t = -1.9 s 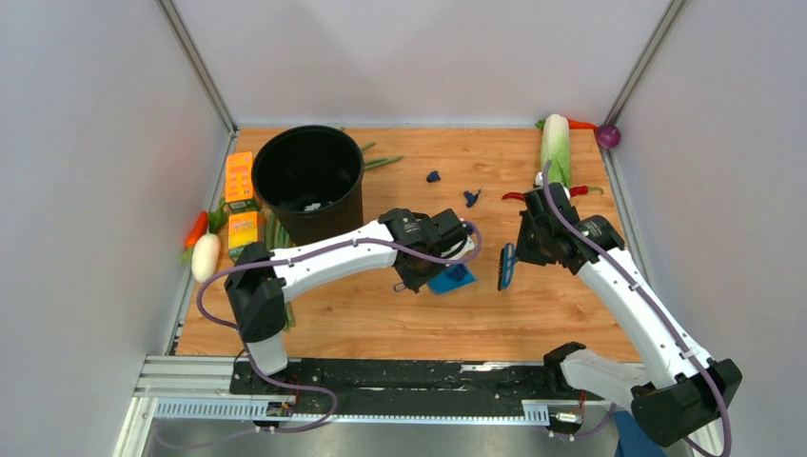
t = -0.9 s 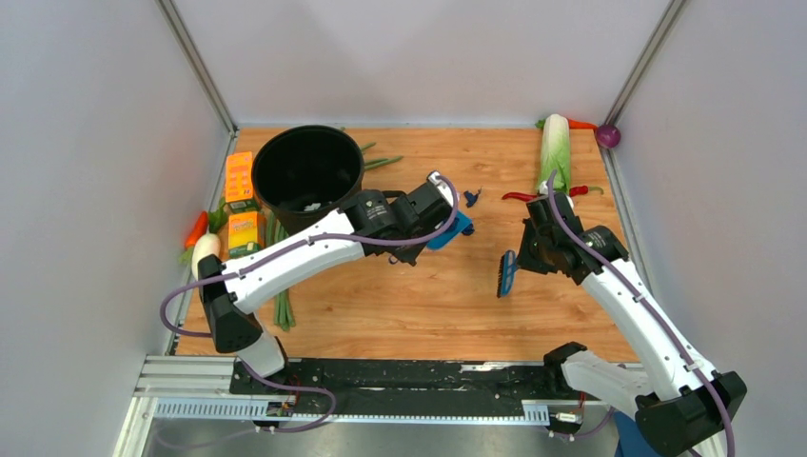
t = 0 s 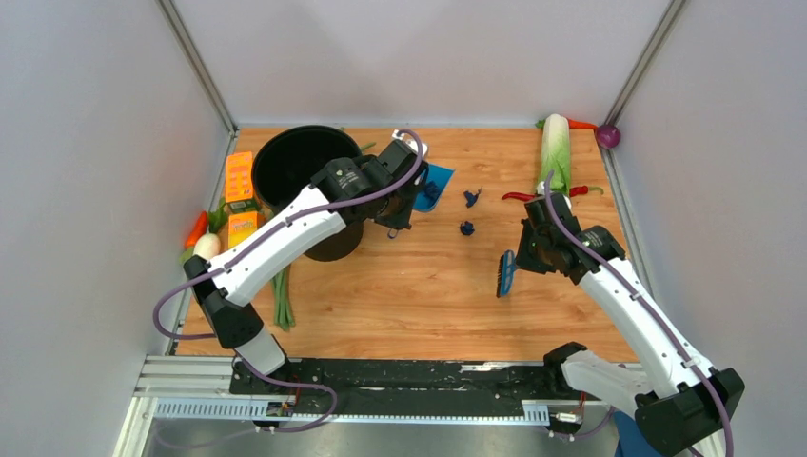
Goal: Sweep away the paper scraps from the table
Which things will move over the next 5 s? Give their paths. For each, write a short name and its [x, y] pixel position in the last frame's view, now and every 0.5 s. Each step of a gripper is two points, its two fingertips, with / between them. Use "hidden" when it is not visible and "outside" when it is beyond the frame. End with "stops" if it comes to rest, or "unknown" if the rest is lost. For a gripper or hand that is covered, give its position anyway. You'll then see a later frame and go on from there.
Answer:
blue dustpan: [421, 193] [382, 164] [344, 134] [334, 134] [355, 155] [358, 184] [350, 184] [346, 168] [358, 180] [386, 226] [407, 262]
blue hand brush: [511, 271] [510, 271] [509, 271] [511, 271] [487, 226] [449, 189] [420, 158] [426, 168] [452, 213] [478, 240] [506, 254]
black bin: [309, 192] [309, 192] [309, 192] [309, 192] [309, 192] [312, 192] [323, 185] stops
dark blue paper scrap: hidden hidden [432, 177] [432, 177] [432, 177] [432, 177] [432, 177] [436, 179] hidden [482, 245] [482, 245]
dark blue paper scrap: [467, 228] [467, 228] [467, 228] [467, 228] [467, 228] [467, 228] [467, 228] [467, 228] [467, 230] [474, 252] [479, 263]
robot's left gripper: [403, 221]/[403, 221] [390, 200]/[390, 200] [352, 167]/[352, 167] [346, 167]/[346, 167] [354, 164]/[354, 164] [345, 219]/[345, 219] [333, 230]/[333, 230] [331, 192]/[331, 192] [345, 217]/[345, 217] [376, 254]/[376, 254] [380, 285]/[380, 285]
robot's right gripper: [517, 262]/[519, 263] [517, 262]/[519, 262] [516, 261]/[518, 262] [516, 261]/[518, 261] [507, 226]/[509, 226] [456, 175]/[458, 176] [432, 145]/[433, 146] [444, 161]/[445, 162] [469, 212]/[471, 213] [494, 257]/[496, 258] [524, 236]/[526, 237]

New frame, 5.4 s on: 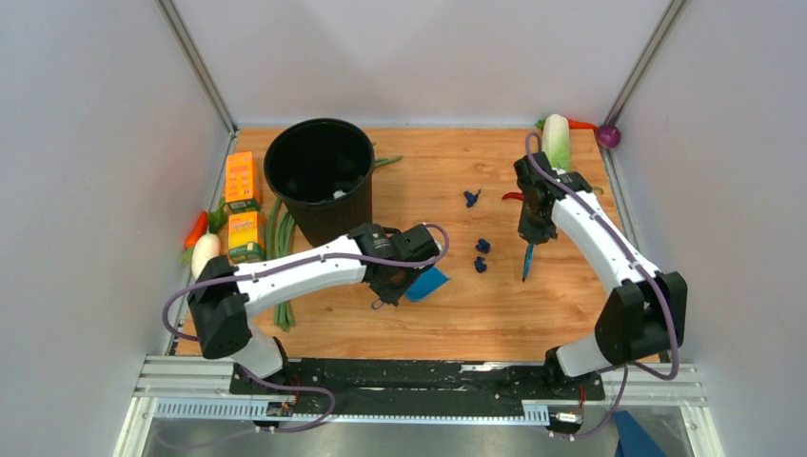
blue dustpan: [419, 283] [423, 291] [427, 293] [430, 292] [424, 296] [420, 297] [418, 295] [420, 289] [435, 280] [439, 275] [415, 288]
blue hand brush: [528, 256] [508, 253] [488, 254] [471, 261] [460, 265] [456, 266] [453, 264] [446, 259] [444, 244] [463, 234] [489, 238]
robot's left gripper: [389, 299]/[389, 299] [391, 304]/[391, 304] [399, 300]/[399, 300] [399, 300]/[399, 300] [392, 303]/[392, 303] [389, 304]/[389, 304] [386, 298]/[386, 298] [390, 294]/[390, 294] [405, 289]/[405, 289] [418, 277]/[418, 277] [385, 297]/[385, 297]
robot's right gripper: [532, 240]/[534, 241] [510, 232]/[512, 232] [483, 241]/[485, 241] [464, 249]/[466, 249] [452, 253]/[454, 253] [451, 258]/[453, 258] [448, 252]/[450, 252] [446, 245]/[448, 244] [455, 235]/[456, 234] [477, 220]/[479, 220] [499, 228]/[501, 228]

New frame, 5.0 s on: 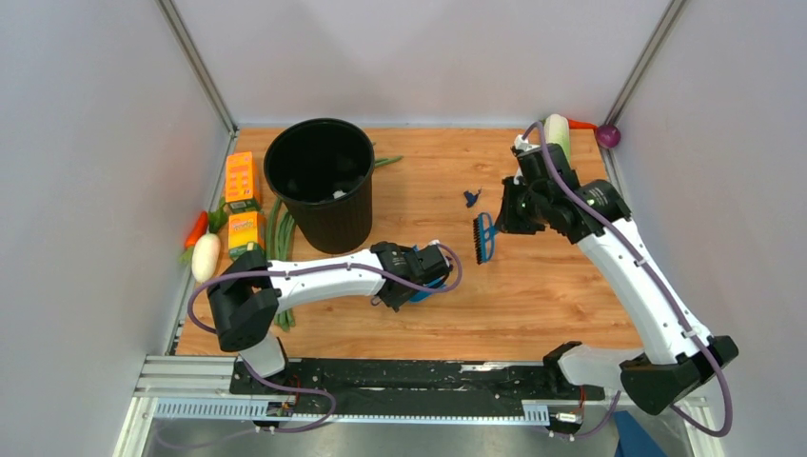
blue dustpan: [416, 288] [416, 291] [418, 295] [419, 297] [421, 292] [427, 279] [438, 259] [442, 241] [433, 214] [423, 184] [391, 154]
blue hand brush: [488, 236] [477, 253] [464, 269] [454, 285] [460, 297] [478, 297] [499, 285] [500, 281] [495, 281] [490, 280] [489, 278]
dark blue paper scrap: hidden hidden hidden hidden hidden hidden hidden hidden hidden [427, 163] [379, 145]
dark blue paper scrap: hidden hidden hidden hidden hidden hidden hidden hidden hidden [423, 170] [378, 153]
robot's left gripper: [386, 295]/[386, 295] [387, 303]/[387, 303] [391, 303]/[391, 303] [390, 304]/[390, 304] [394, 299]/[394, 299] [397, 294]/[397, 294] [411, 273]/[411, 273] [419, 262]/[419, 262] [406, 240]/[406, 240] [405, 212]/[405, 212] [385, 184]/[385, 184]
robot's right gripper: [498, 226]/[500, 226] [489, 245]/[491, 245] [458, 251]/[460, 251] [455, 269]/[457, 268] [465, 280]/[467, 280] [490, 282]/[492, 282] [509, 270]/[512, 271] [511, 269]/[513, 270] [506, 268]/[508, 269] [500, 268]/[503, 269] [499, 267]/[501, 268]

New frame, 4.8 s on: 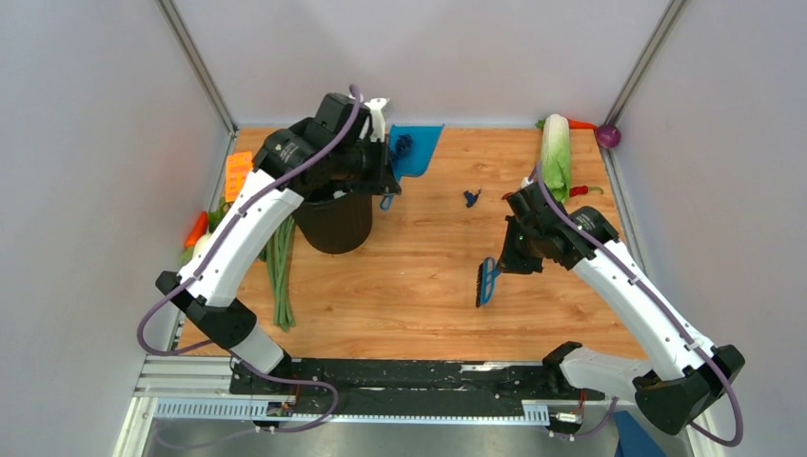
blue dustpan: [410, 158] [368, 145] [349, 127] [333, 109] [381, 154] [399, 205] [407, 232] [422, 242] [425, 267] [416, 280] [405, 288]
blue hand brush: [489, 279] [488, 278] [487, 278] [487, 278] [479, 220] [472, 174] [477, 207] [491, 265] [520, 221] [490, 232] [478, 260]
dark blue paper scrap: [405, 141] [358, 148] hidden hidden hidden hidden hidden hidden hidden hidden hidden
dark blue paper scrap: [472, 197] [472, 197] [472, 197] [472, 197] [472, 197] [472, 197] hidden [489, 227] [493, 228] hidden hidden
dark blue paper scrap: [401, 150] [358, 155] hidden hidden hidden hidden hidden hidden hidden hidden hidden
robot's left gripper: [397, 190]/[397, 190] [363, 183]/[363, 183] [352, 169]/[352, 169] [346, 139]/[346, 139] [373, 174]/[373, 174] [377, 241]/[377, 241] [390, 264]/[390, 264] [399, 269]/[399, 269] [400, 286]/[400, 286] [389, 302]/[389, 302] [378, 306]/[378, 306]
robot's right gripper: [499, 267]/[501, 268] [497, 266]/[499, 267] [496, 266]/[498, 266] [496, 265]/[498, 266] [485, 207]/[487, 207] [484, 155]/[486, 156] [490, 193]/[491, 194] [507, 258]/[509, 259] [529, 204]/[531, 204] [480, 221]/[482, 220] [472, 250]/[474, 249]

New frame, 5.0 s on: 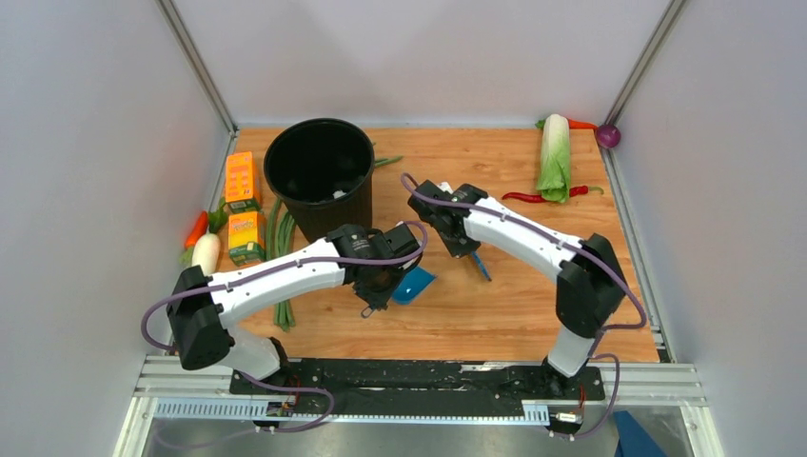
blue dustpan: [405, 288] [407, 289] [407, 290] [409, 287] [412, 288] [419, 287] [429, 273] [439, 256] [449, 238] [431, 205] [405, 182]
blue hand brush: [478, 261] [486, 227] [467, 226] [440, 237] [428, 249] [428, 248] [453, 247] [480, 253] [507, 258] [507, 269] [487, 282]
dark blue paper scrap: hidden [464, 235] hidden hidden hidden hidden hidden hidden [458, 232] [425, 212] [393, 192]
robot's left gripper: [378, 306]/[378, 306] [379, 305]/[379, 305] [376, 308]/[376, 308] [380, 296]/[380, 296] [385, 294]/[385, 294] [389, 295]/[389, 295] [397, 287]/[397, 287] [403, 276]/[403, 276] [419, 260]/[419, 260] [412, 235]/[412, 235] [382, 210]/[382, 210]
robot's right gripper: [472, 249]/[473, 248] [489, 213]/[491, 212] [464, 214]/[466, 213] [442, 228]/[444, 227] [418, 249]/[419, 249] [426, 245]/[428, 244] [463, 231]/[465, 231] [514, 218]/[516, 218] [521, 247]/[523, 248] [522, 255]/[524, 255] [502, 275]/[504, 276]

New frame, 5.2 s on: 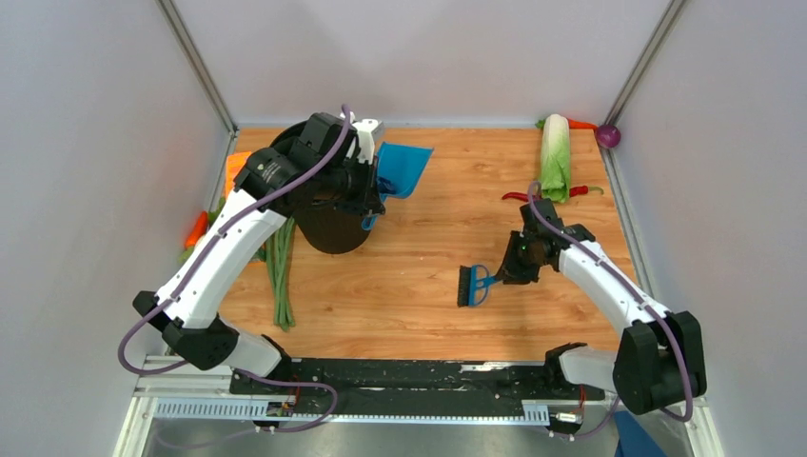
blue dustpan: [397, 177] [373, 168] [354, 155] [337, 149] [327, 140] [316, 103] [368, 145] [403, 216] [404, 260] [405, 266] [405, 266]
dark blue paper scrap: [386, 187] [362, 177] [346, 168] [334, 167] hidden [327, 198] [327, 198] hidden [327, 198] [327, 198] hidden
robot's left gripper: [381, 210]/[381, 210] [363, 203]/[363, 203] [353, 186]/[353, 186] [352, 179]/[352, 179] [342, 169]/[342, 169] [335, 138]/[335, 138] [366, 172]/[366, 172] [388, 246]/[388, 246] [390, 281]/[390, 281] [385, 275]/[412, 280] [381, 244]/[410, 250]
robot's right gripper: [496, 278]/[502, 281] [488, 281]/[522, 294] [488, 270]/[522, 283] [486, 267]/[520, 280] [484, 269]/[519, 280] [483, 270]/[517, 280] [483, 238]/[518, 250] [491, 231]/[527, 243] [496, 232]/[533, 244] [496, 238]/[533, 251] [490, 208]/[522, 220]

